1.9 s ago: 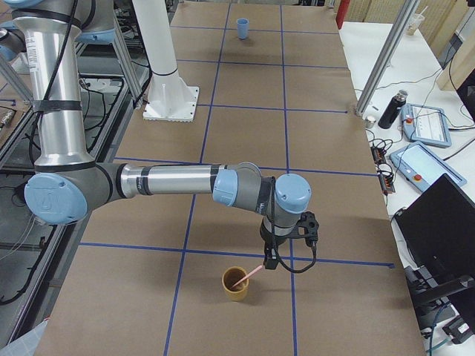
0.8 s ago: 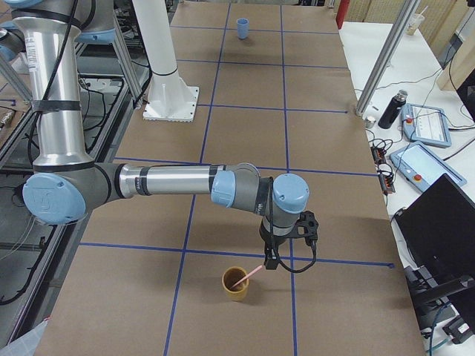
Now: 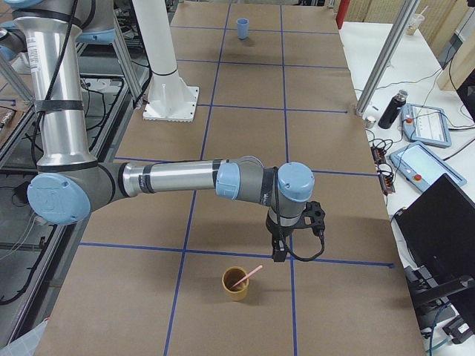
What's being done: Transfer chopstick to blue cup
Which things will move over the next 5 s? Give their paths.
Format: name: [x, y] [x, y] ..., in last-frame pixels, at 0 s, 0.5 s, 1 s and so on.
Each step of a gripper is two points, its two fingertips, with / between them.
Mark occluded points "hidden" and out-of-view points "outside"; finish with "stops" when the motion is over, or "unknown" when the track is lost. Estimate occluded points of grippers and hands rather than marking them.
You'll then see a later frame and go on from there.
blue cup: [242, 29] [242, 29] [242, 29] [242, 29] [242, 29] [242, 29] [242, 29] [242, 29] [242, 28] [243, 27] [249, 35]
robot's left gripper: outside outside outside [270, 2]/[270, 7] [257, 12]/[256, 17] [247, 14]/[246, 18] [244, 17]/[243, 22] [243, 20]/[242, 25] [242, 25]/[241, 28] [241, 26]/[241, 27] [249, 24]/[249, 24]
robot's right gripper: [272, 230]/[275, 257] [268, 239]/[273, 267] [269, 241]/[273, 269] [265, 237]/[268, 266] [263, 234]/[266, 262] [263, 233]/[266, 261] [264, 232]/[266, 261] [265, 231]/[266, 259] stops

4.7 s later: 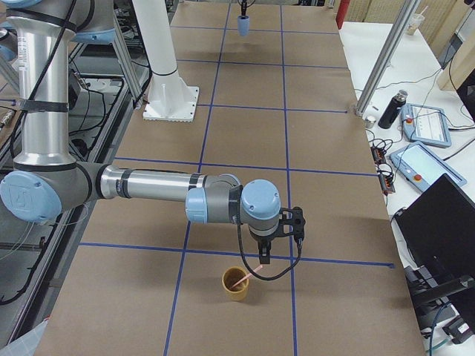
blue cup: [243, 26] [255, 43] [266, 60] [277, 77] [275, 87] [272, 97] stops
robot's left gripper: [243, 25]/[243, 25] [259, 26]/[260, 27] [270, 54]/[270, 54] [274, 73]/[274, 74] [276, 84]/[276, 84] [268, 92]/[269, 92] [265, 93]/[267, 96] [267, 81]/[272, 88] [270, 54]/[275, 62] [273, 44]/[278, 52] [272, 41]/[277, 49]
robot's right gripper: [265, 228]/[266, 257] [265, 228]/[266, 256] [263, 228]/[264, 256] [263, 226]/[264, 254] [263, 226]/[264, 254] [263, 225]/[264, 253] [263, 225]/[264, 253] [264, 224]/[264, 252] [260, 220]/[261, 248] [242, 236]/[246, 265] [241, 257]/[249, 286]

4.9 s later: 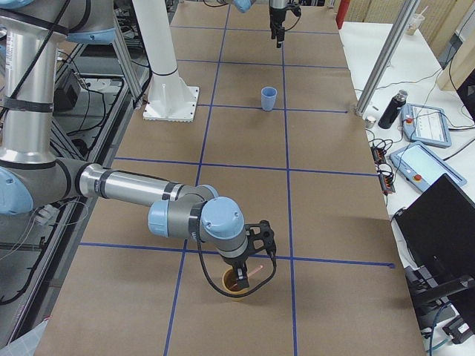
robot's left gripper: [273, 42]/[278, 50] [271, 37]/[276, 46] [271, 35]/[276, 44] [270, 33]/[274, 41] stops
robot's right gripper: [239, 252]/[245, 281] [246, 262]/[256, 291] [252, 260]/[263, 288] [257, 257]/[270, 283] [259, 260]/[273, 286] [257, 261]/[271, 287] [254, 260]/[268, 285] [255, 263]/[266, 283] [257, 265]/[265, 279] [253, 264]/[261, 276] [255, 266]/[260, 274]

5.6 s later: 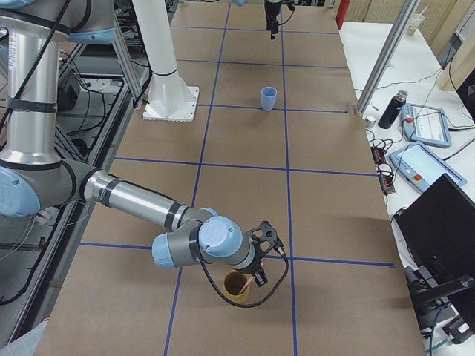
pink chopstick: [250, 280] [259, 259] [268, 239] [286, 209] [301, 168] [295, 126] [290, 108] [286, 91] [282, 74] [280, 75] [279, 77]
robot's left gripper: [268, 33]/[272, 42] [268, 33]/[272, 42] [268, 34]/[272, 43] [273, 29]/[275, 38] [282, 12]/[283, 21] outside/[287, 4] outside outside outside stops
robot's right gripper: [260, 269]/[261, 271] [262, 260]/[263, 263] [273, 229]/[274, 231] [303, 197]/[305, 199] [327, 147]/[328, 149] [313, 111]/[314, 113] [301, 91]/[302, 93] [292, 71]/[292, 73] [294, 61]/[294, 62] [298, 56]/[298, 57] [297, 61]/[298, 62]

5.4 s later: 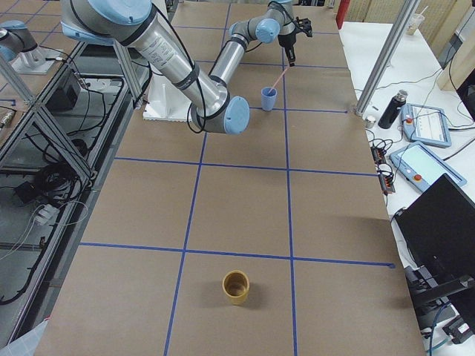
robot's right gripper: [292, 67]/[292, 68] [286, 72]/[287, 73] [284, 74]/[285, 76] [280, 62]/[285, 73] [277, 56]/[282, 67] [284, 95]/[292, 108] [285, 149]/[293, 168] [288, 201]/[295, 225] [277, 230]/[282, 256] [270, 239]/[273, 267] [268, 241]/[271, 269]

